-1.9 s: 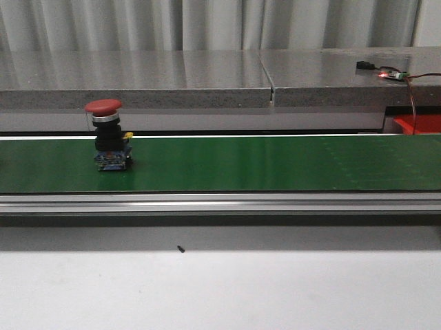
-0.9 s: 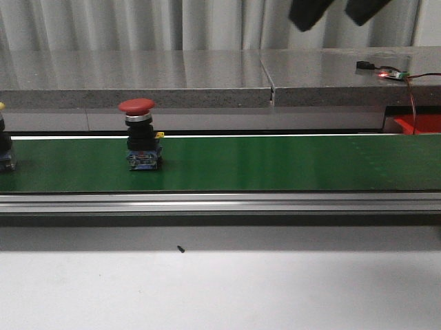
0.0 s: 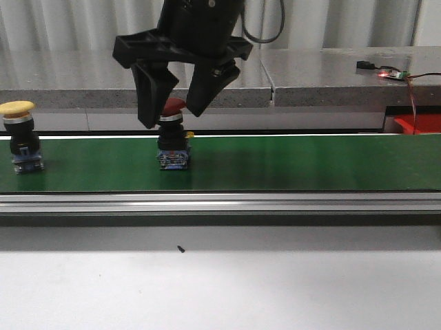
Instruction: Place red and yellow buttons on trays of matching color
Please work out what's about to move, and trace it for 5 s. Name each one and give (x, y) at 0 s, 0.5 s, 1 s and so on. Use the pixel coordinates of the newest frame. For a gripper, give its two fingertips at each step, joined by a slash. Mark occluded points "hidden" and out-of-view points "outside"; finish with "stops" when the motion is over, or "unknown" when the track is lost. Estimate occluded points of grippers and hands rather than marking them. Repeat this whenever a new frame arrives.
red push button: (172, 134) (186, 90) (279, 44) hidden hidden hidden hidden hidden hidden hidden hidden
yellow push button: (21, 138) (40, 137) (58, 137) (72, 137) (85, 137) (99, 137) (114, 136) (128, 136) (144, 136) (164, 136) (181, 135)
robot's right gripper: (162, 118)/(198, 111) (165, 113)/(188, 108) (266, 31)/(288, 31) (421, 20)/outside outside outside outside outside outside stops

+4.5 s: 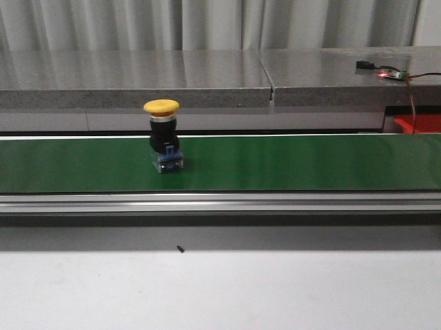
yellow push button: (164, 136) (181, 135) (198, 135) (215, 135) (231, 135) (248, 135) (264, 135) (280, 134) (304, 115) (327, 90) hidden
robot's right gripper: outside outside outside outside outside (439, 48)/outside (341, 102)/(376, 92) (280, 122)/(311, 117) (278, 135)/(297, 131) (347, 87)/(370, 87) outside

